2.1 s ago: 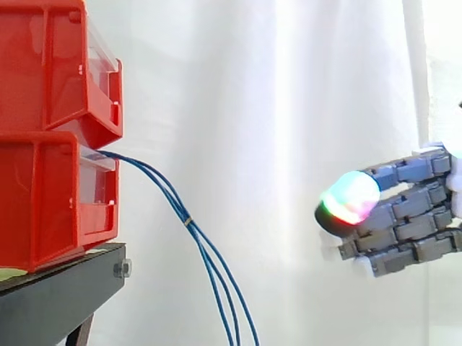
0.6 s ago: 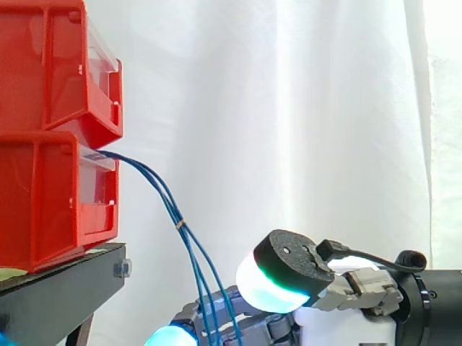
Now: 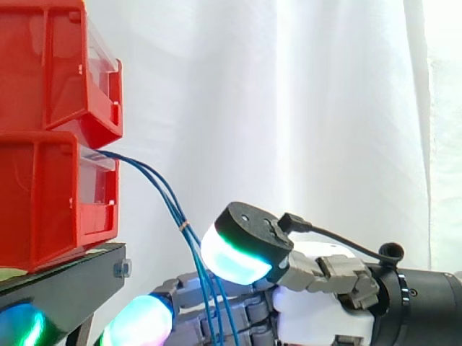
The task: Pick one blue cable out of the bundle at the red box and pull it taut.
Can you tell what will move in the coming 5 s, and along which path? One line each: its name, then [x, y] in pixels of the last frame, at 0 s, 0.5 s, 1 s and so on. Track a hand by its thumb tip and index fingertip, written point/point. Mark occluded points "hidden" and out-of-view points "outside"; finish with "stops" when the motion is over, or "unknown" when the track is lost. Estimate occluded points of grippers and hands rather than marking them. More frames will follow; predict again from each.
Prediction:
blue cable with tape marker: [188, 229] [193, 227] [193, 227] [193, 226] [193, 226] [204, 220] [212, 217] [216, 216] [224, 215] [227, 214] [230, 212]
plain blue cable: [185, 234] [188, 231] [188, 231] [189, 230] [189, 230] [197, 224] [204, 219] [212, 218] [218, 216] [221, 213] [225, 210]
plain blue cable: [187, 232] [191, 229] [191, 229] [191, 228] [191, 229] [200, 222] [208, 218] [214, 217] [222, 216] [224, 213] [227, 211]
five-fingered robot hand: [226, 256]/[137, 326] [235, 247]/[148, 309] [243, 220]/[162, 284] [256, 209]/[171, 265] [252, 207]/[173, 259] [245, 201]/[172, 241] [255, 188]/[176, 231] [256, 201]/[183, 232] [244, 190]/[191, 231] [248, 201]/[196, 228] [250, 206]/[200, 224]

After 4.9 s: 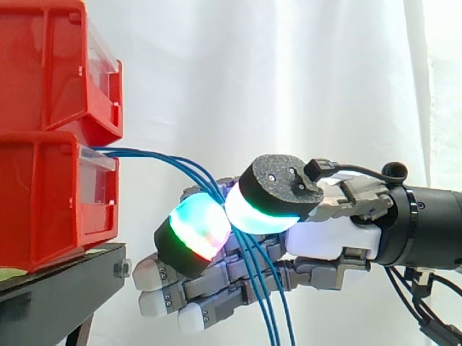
blue cable with tape marker: [229, 213] [235, 209] [237, 209] [237, 211] [253, 202] [279, 191] [274, 188] [276, 186] [278, 183] [281, 183] [283, 184]
plain blue cable: [224, 211] [229, 206] [230, 206] [232, 208] [247, 201] [273, 188] [265, 184] [269, 182] [272, 180] stops
plain blue cable: [226, 211] [233, 208] [235, 209] [236, 211] [251, 202] [277, 190] [272, 188] [274, 186] [277, 183] stops
five-fingered robot hand: [250, 210]/[200, 226] [248, 193]/[202, 219] [250, 191]/[206, 221] [264, 208]/[220, 235] [285, 203]/[240, 233] [300, 174]/[253, 205] [321, 190]/[251, 208] [320, 179]/[252, 204] [318, 167]/[253, 201] [311, 168]/[256, 200] [305, 169]/[259, 200]

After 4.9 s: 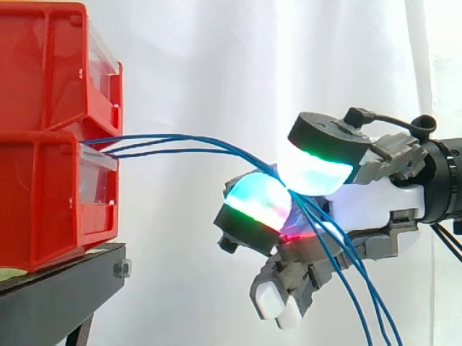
blue cable with tape marker: [283, 184] [285, 183] [287, 182] [278, 180] [279, 180] [294, 176] [293, 174] [288, 176] [285, 177] [284, 180] [284, 185]
plain blue cable: [274, 178] [275, 177] [275, 176] [270, 177] [273, 178] [196, 201] [118, 230] [126, 221] [132, 217] stops
plain blue cable: [279, 182] [279, 179] [279, 177] [273, 177] [275, 177] [282, 170] [142, 218] [106, 231] stops
five-fingered robot hand: [305, 170]/[258, 200] [303, 165]/[260, 200] [300, 160]/[262, 199] [316, 149]/[255, 201] [314, 147]/[256, 201] [308, 158]/[270, 194] [318, 163]/[266, 192] [303, 146]/[261, 194] [300, 154]/[261, 196] [298, 161]/[263, 200] [295, 163]/[264, 204]

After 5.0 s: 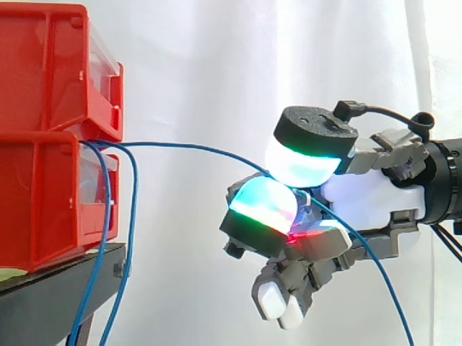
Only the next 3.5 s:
blue cable with tape marker: [284, 185] [283, 192] [285, 198] [286, 204] [281, 213] [279, 217] stops
plain blue cable: [133, 216] [143, 214] [148, 212] [149, 212] [152, 211] stops
five-fingered robot hand: [295, 163]/[264, 204] [327, 189]/[302, 229] [346, 205]/[323, 245] [345, 215]/[320, 253] [351, 238]/[318, 273] [353, 247]/[318, 280] stops

